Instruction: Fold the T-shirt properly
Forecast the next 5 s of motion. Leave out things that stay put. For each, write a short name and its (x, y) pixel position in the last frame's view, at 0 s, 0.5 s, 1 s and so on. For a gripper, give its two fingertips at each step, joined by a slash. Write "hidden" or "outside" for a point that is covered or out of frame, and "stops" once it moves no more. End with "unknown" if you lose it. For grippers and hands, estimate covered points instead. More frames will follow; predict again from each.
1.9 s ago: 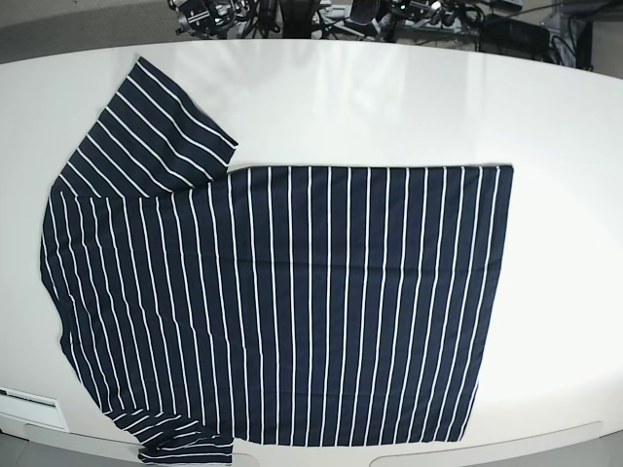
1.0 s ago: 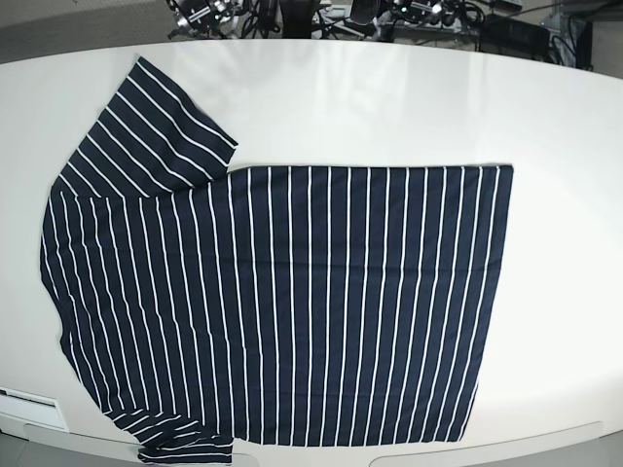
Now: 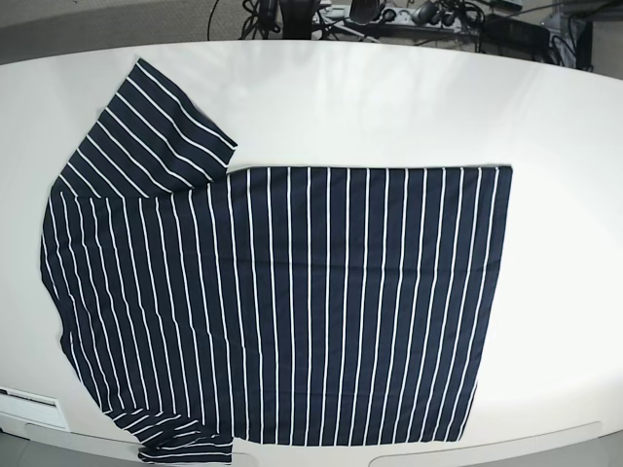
navy T-shirt with white stripes: (266, 288) (266, 288) (266, 288) (266, 288) (266, 288) (265, 289) (265, 290) (265, 291) (265, 292) (266, 294) (275, 275)
robot's left gripper: outside (484, 64)/(483, 63) (513, 156)/(512, 156) (527, 161)/(523, 125) (497, 164)/(500, 131) (469, 173)/(470, 158) (475, 178)/(475, 175) stops
robot's right gripper: outside (126, 9)/(125, 10) (134, 106)/(132, 107) (147, 106)/(145, 107) (156, 100)/(155, 101) (159, 98)/(157, 99) (180, 106)/(152, 127) (189, 80)/(157, 105) (178, 89)/(149, 110) (151, 119)/(148, 121) (126, 101)/(124, 103)

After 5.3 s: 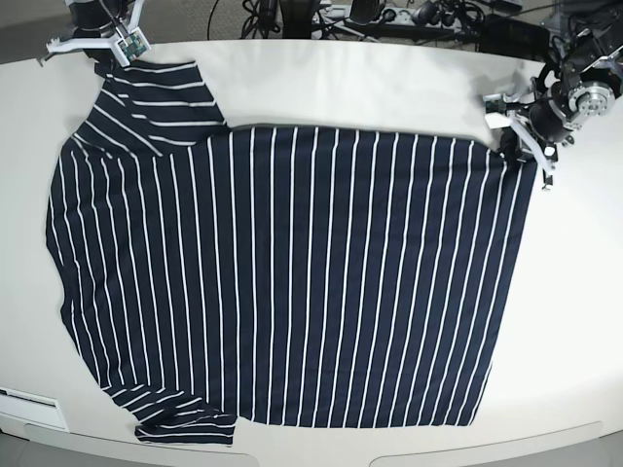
navy T-shirt with white stripes: (280, 264) (274, 231) (266, 232) (261, 258) (261, 272) (263, 277) (263, 280) (264, 281) (263, 272) (262, 261) (257, 233)
robot's left gripper: (502, 152)/(502, 150) (488, 99)/(489, 97) (482, 115)/(482, 113) (494, 224)/(493, 221) (495, 224)/(494, 222) (492, 241)/(490, 239) (495, 259)/(494, 257) (530, 292)/(530, 292) (464, 233)/(464, 233) (456, 186)/(455, 185) (449, 156)/(449, 155)
robot's right gripper: (118, 64)/(115, 66) (114, 11)/(111, 13) (80, 60)/(77, 62) (83, 191)/(80, 193) (93, 260)/(90, 262) (94, 290)/(91, 292) (92, 298)/(88, 300) (97, 297)/(95, 298) (113, 223)/(112, 224) (99, 189)/(98, 190) (95, 138)/(93, 139)

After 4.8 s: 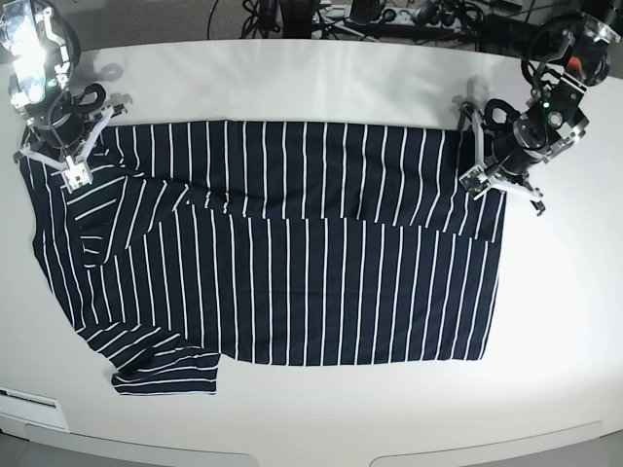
navy T-shirt with white stripes: (259, 243) (255, 218) (251, 187) (252, 175) (257, 171) (265, 169) stops
robot's left gripper: (452, 167)/(451, 167) (437, 125)/(437, 125) (453, 99)/(453, 98) (455, 86)/(455, 85) (469, 97)/(469, 96) (466, 134)/(465, 133) (569, 270)/(568, 270) (529, 285)/(512, 292) (446, 289)/(440, 291) (460, 283)/(459, 283) (497, 312)/(496, 312)
robot's right gripper: (98, 153)/(97, 154) (96, 115)/(95, 115) (84, 78)/(82, 79) (74, 73)/(72, 73) (60, 91)/(59, 91) (67, 113)/(65, 114) (67, 113)/(65, 114) (68, 115)/(67, 116) (68, 122)/(67, 123) (71, 237)/(54, 242) (87, 249)/(69, 254)

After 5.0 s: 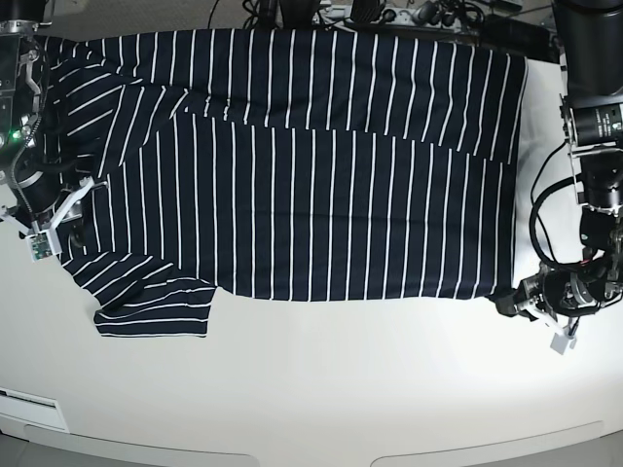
navy T-shirt with white stripes: (267, 169) (267, 167) (267, 168) (266, 168) (266, 166) (270, 154) (272, 146) (271, 138) (269, 130) (268, 124) (268, 121)
robot's left gripper: (497, 312)/(496, 312) (484, 301)/(483, 301) (481, 296)/(480, 296) (479, 296)/(478, 297) (468, 308)/(467, 308) (504, 298)/(504, 298) (519, 288)/(519, 288) (504, 262)/(503, 261) (504, 206)/(503, 205) (528, 202)/(527, 201) (518, 163)/(517, 162)
robot's right gripper: (87, 249)/(69, 254) (81, 318)/(57, 316) (92, 305)/(74, 295) (103, 291)/(101, 290) (88, 304)/(86, 304) (73, 254)/(71, 255) (68, 254)/(67, 256) (60, 236)/(58, 237) (62, 212)/(60, 214) (54, 209)/(52, 210) (51, 193)/(49, 194)

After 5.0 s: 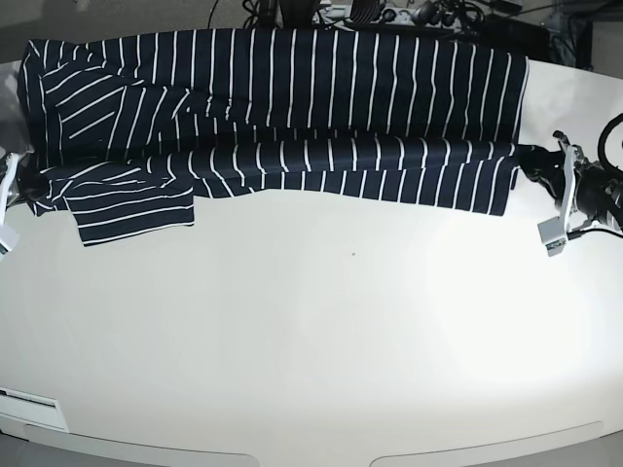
robot's left gripper: (518, 163)/(517, 162) (515, 127)/(510, 115) (525, 134)/(510, 109) stops
robot's right gripper: (51, 193)/(49, 194) (58, 168)/(48, 177) (103, 197)/(82, 214) (101, 212)/(72, 221) (91, 230)/(90, 230) (103, 214)/(76, 218) (122, 217)/(106, 222) (138, 215)/(136, 217) (129, 134)/(127, 137) (119, 93)/(117, 95) (123, 132)/(101, 155)

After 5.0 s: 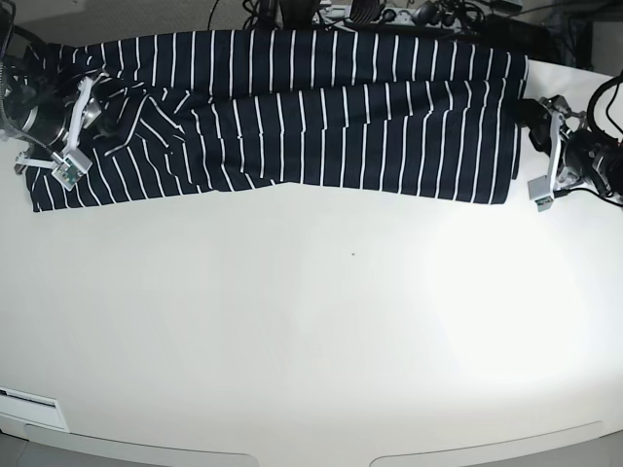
navy T-shirt with white stripes: (273, 116) (273, 116) (273, 116) (250, 127) (216, 133) (208, 134) stops
robot's left gripper: (524, 136)/(509, 110) (507, 135)/(492, 109) (552, 218)/(531, 195) (578, 259)/(555, 249) (593, 230)/(572, 226) (537, 171)/(520, 170) (466, 149)/(452, 150) (407, 150)/(394, 149) (406, 152)/(405, 152) (440, 158)/(425, 158) (482, 152)/(462, 159)
robot's right gripper: (123, 132)/(101, 155) (84, 167)/(56, 184) (142, 158)/(141, 159) (118, 150)/(117, 150) (70, 165)/(69, 165) (60, 198)/(41, 197) (65, 189)/(46, 188) (65, 189)/(46, 188) (65, 193)/(46, 192) (71, 201)/(51, 201) (73, 201)/(53, 200)

